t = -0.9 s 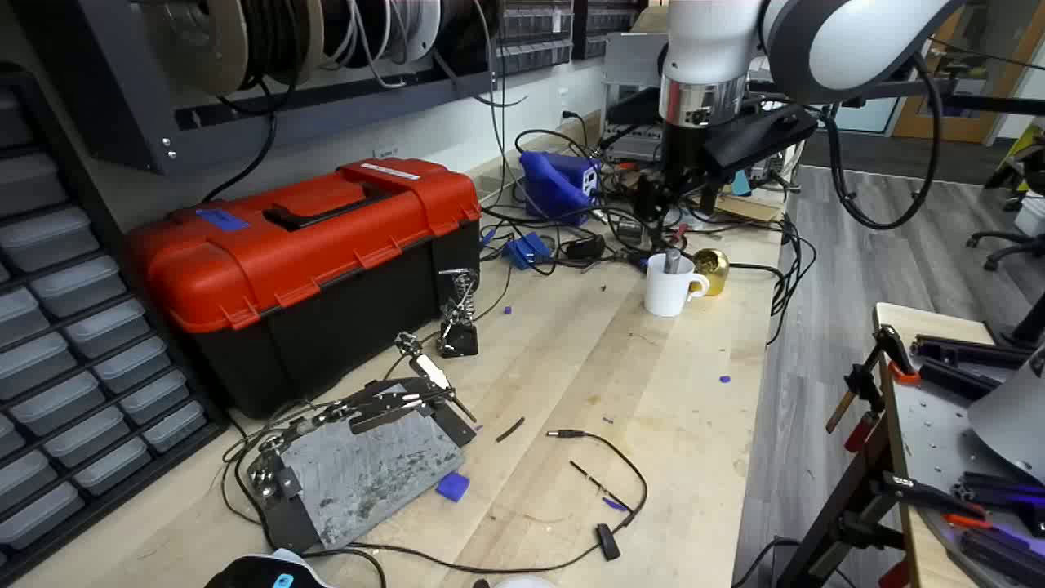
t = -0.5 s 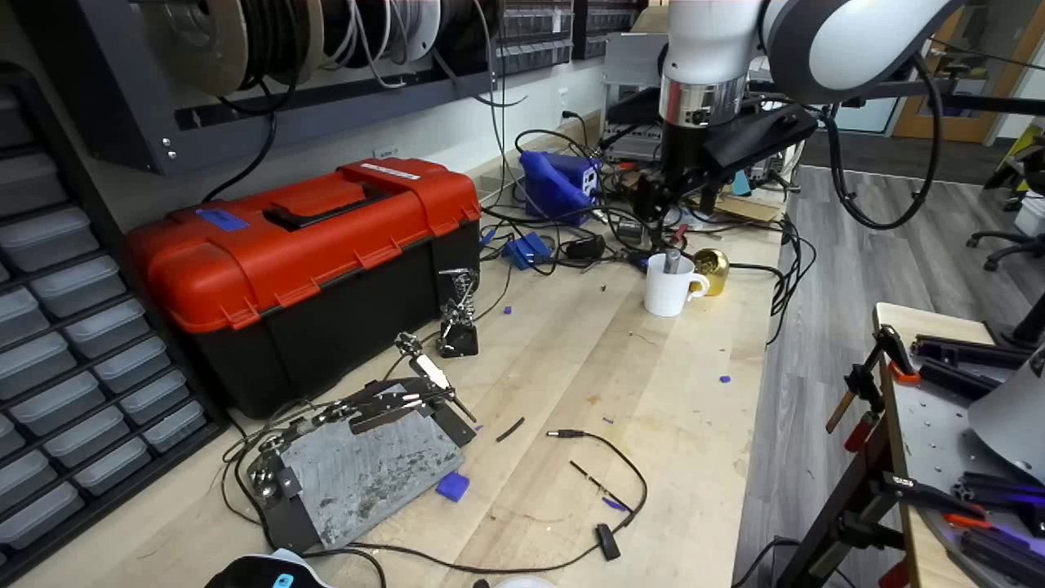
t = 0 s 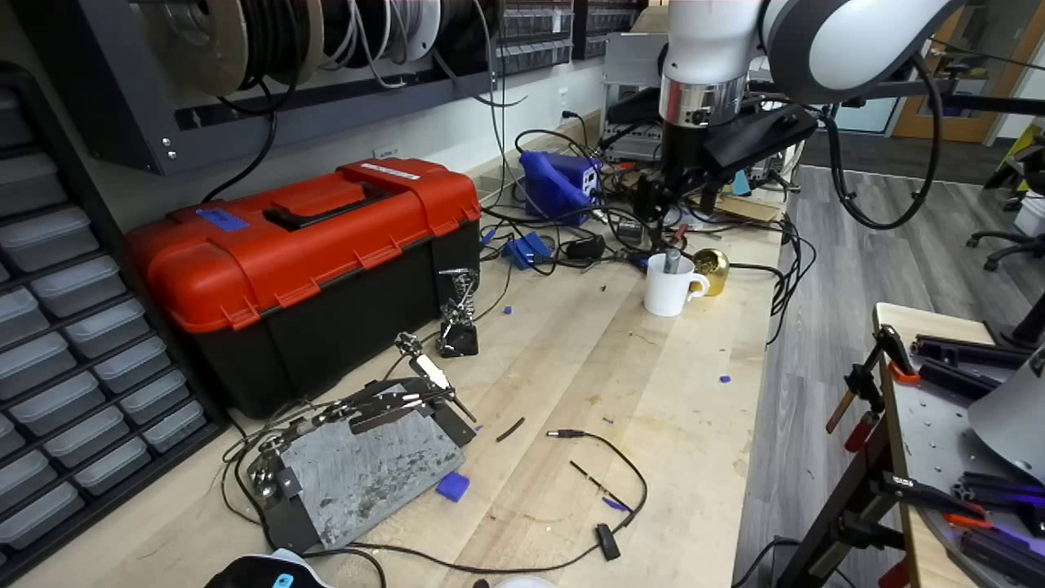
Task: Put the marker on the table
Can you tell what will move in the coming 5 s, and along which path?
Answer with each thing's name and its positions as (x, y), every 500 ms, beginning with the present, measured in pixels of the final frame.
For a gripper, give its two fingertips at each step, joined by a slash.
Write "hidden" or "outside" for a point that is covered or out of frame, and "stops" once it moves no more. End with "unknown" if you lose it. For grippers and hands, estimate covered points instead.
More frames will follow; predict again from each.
grey marker with black cap: (668, 278) (668, 278) (668, 278) (668, 278) (668, 278) (668, 278) (669, 278) (668, 275) (668, 251) (668, 226) (663, 206)
black robot gripper: (651, 230)/(705, 214) (648, 249)/(699, 231) (645, 267)/(693, 247) (644, 279)/(689, 258) (644, 277)/(690, 256) (645, 276)/(691, 255) (658, 284)/(689, 266) (673, 272)/(686, 265) (678, 245)/(688, 240) (683, 218)/(691, 214) (681, 199)/(686, 194)

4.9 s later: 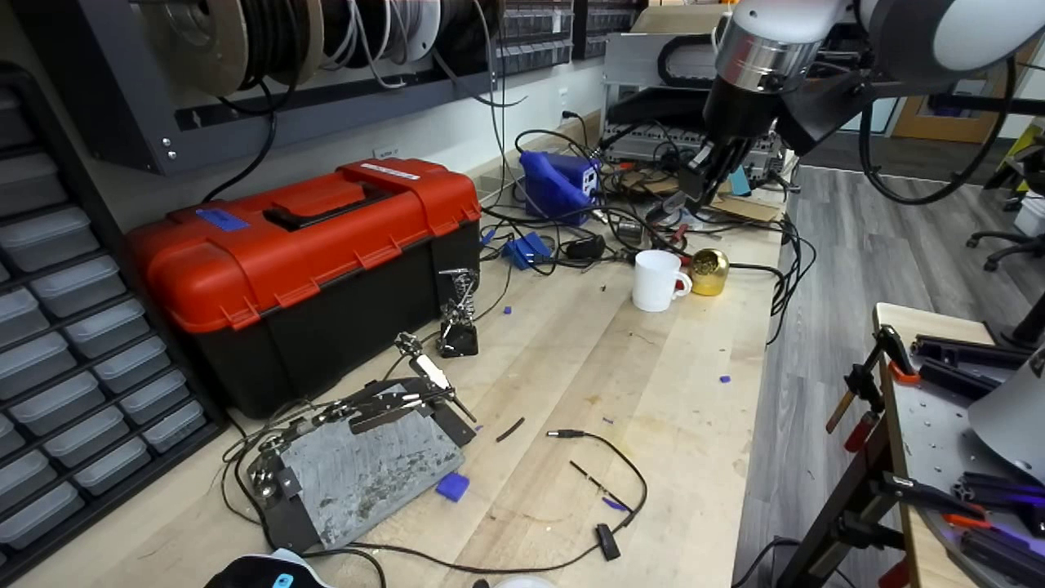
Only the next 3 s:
grey marker with black cap: (668, 207) (650, 203) (628, 230) (604, 264) (587, 299) (610, 329) (607, 332)
black robot gripper: (686, 198)/(692, 194) (667, 204)/(669, 194) (642, 236)/(645, 223) (617, 273)/(620, 258) (593, 308)/(599, 293) (586, 322)/(597, 313) (576, 325)/(596, 310)

